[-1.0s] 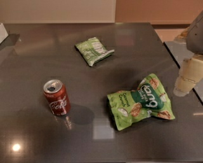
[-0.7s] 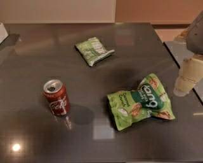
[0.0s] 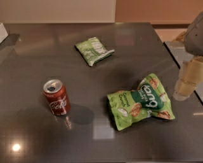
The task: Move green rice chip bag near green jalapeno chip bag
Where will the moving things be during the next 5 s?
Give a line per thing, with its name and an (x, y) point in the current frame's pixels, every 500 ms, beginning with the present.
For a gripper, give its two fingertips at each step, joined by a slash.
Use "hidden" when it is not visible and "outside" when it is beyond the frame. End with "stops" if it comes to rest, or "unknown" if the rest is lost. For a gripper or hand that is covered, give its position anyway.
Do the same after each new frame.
green Dang rice chip bag: (141, 103) (141, 103) (141, 103) (141, 103) (141, 103) (141, 105) (139, 103) (135, 96) (129, 81) (124, 67) (124, 58)
robot gripper with tan fingers: (169, 44)/(179, 98) (158, 56)/(173, 109) (148, 64)/(166, 117) (142, 68)/(162, 118) (140, 73)/(160, 119) (139, 83)/(154, 117) (138, 85)/(150, 112) (136, 80)/(145, 102) (131, 66)/(136, 85) (128, 54)/(130, 70) (128, 45)/(129, 60)

